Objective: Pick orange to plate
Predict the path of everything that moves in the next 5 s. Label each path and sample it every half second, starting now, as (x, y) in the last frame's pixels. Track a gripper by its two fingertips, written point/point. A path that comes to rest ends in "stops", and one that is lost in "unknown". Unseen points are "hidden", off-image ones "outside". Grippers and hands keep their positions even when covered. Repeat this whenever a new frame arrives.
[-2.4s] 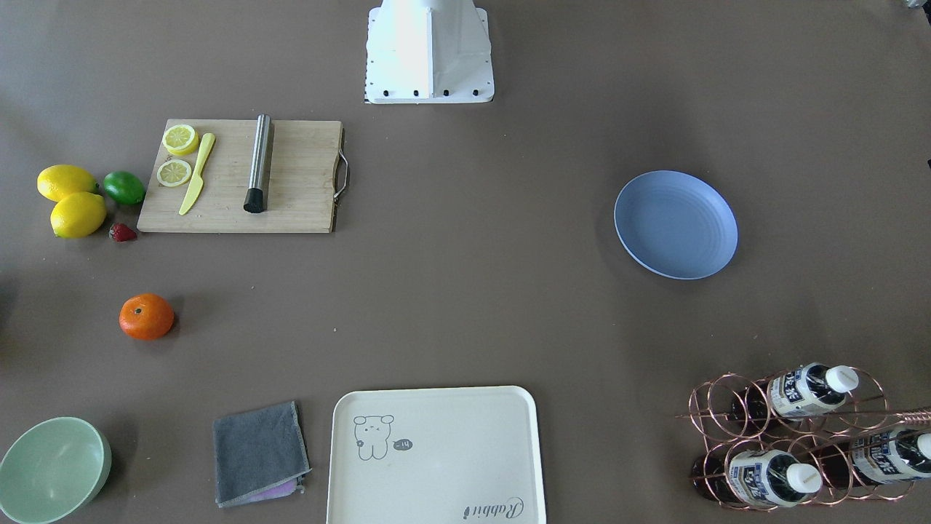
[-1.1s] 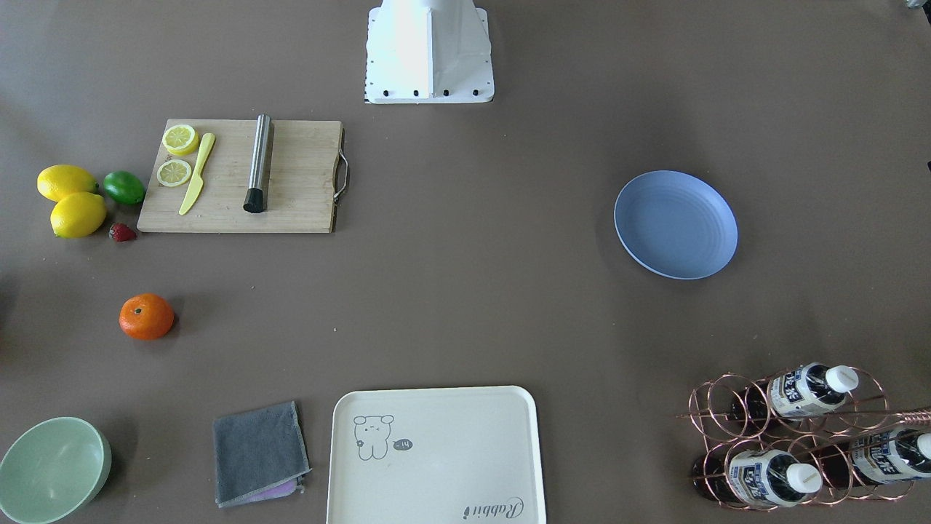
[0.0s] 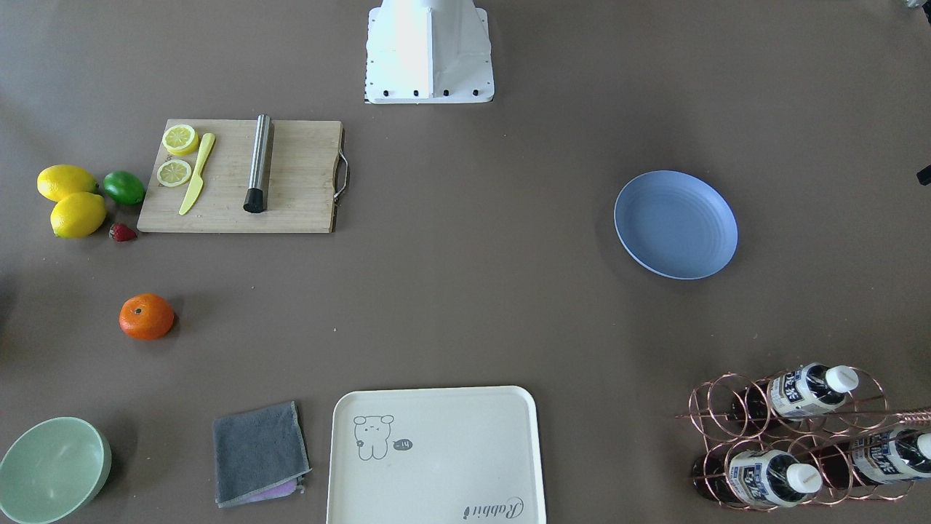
blue plate: (675, 224) (675, 224) (675, 224) (675, 224) (675, 224) (675, 224) (666, 226) (637, 233) (583, 243) (470, 262) (445, 268)
robot's left gripper: outside/(914, 179) outside/(883, 197) (818, 232)/(776, 221) (769, 235)/(732, 224) (748, 238)/(717, 228) (742, 238)/(717, 230) (729, 235)/(724, 233) (715, 232)/(714, 232) (639, 248)/(638, 247) (530, 262)/(528, 261) (487, 260)/(486, 260)

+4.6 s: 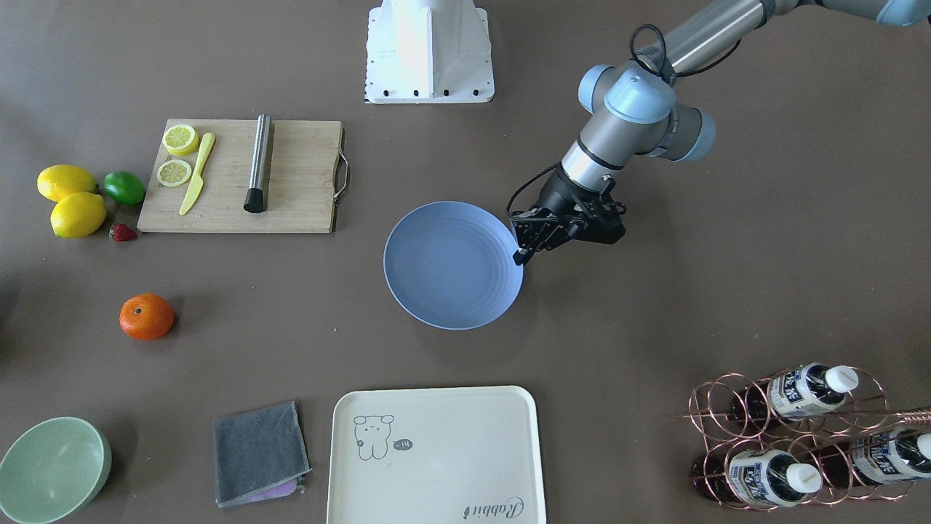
blue plate: (454, 265) (443, 269) (428, 275) stops
orange: (147, 316) (147, 316) (147, 316) (147, 316) (147, 316) (147, 316) (147, 316) (147, 316) (147, 316) (170, 314) (224, 310)
robot's left gripper: (516, 261)/(515, 261) (487, 261)/(486, 261) (492, 264)/(490, 264) (508, 259)/(483, 256) (644, 260)/(596, 253) (871, 244)/(817, 230) outside/(924, 206) outside/(930, 198) stops
robot's right gripper: outside outside outside outside outside (131, 292)/(69, 289) (167, 303)/(110, 303) (170, 312)/(114, 313) (177, 314)/(122, 315) (175, 318)/(129, 317) (252, 312)/(209, 309)

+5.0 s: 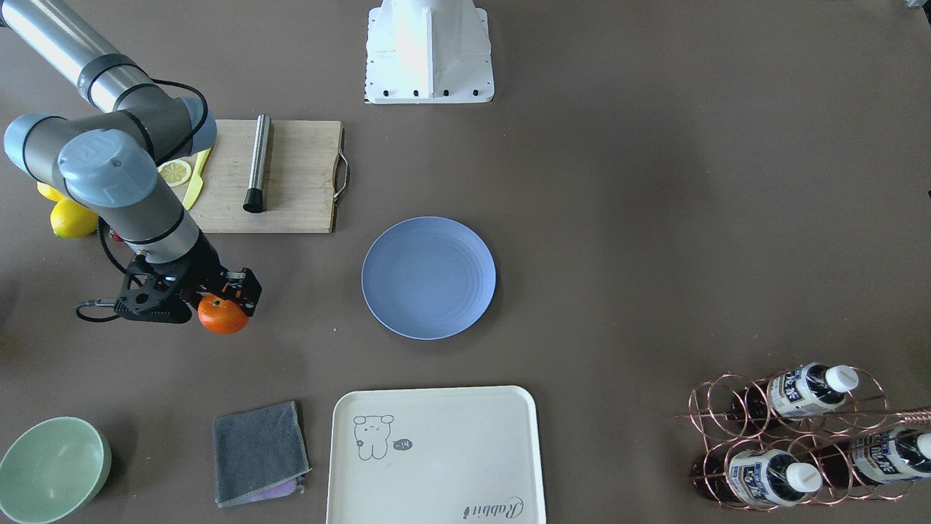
orange: (224, 310) (345, 289) (405, 276) (420, 269) stops
robot's left gripper: outside/(930, 197) outside/(928, 198) outside/(925, 193) outside/(924, 191) outside/(924, 191) outside/(925, 191) outside/(927, 192) outside outside stops
robot's right gripper: (252, 312)/(209, 309) (381, 286)/(340, 276) (439, 284)/(401, 270) (445, 276)/(406, 263) (449, 279)/(401, 265) (375, 304)/(318, 291) (112, 293)/(38, 295) outside outside stops

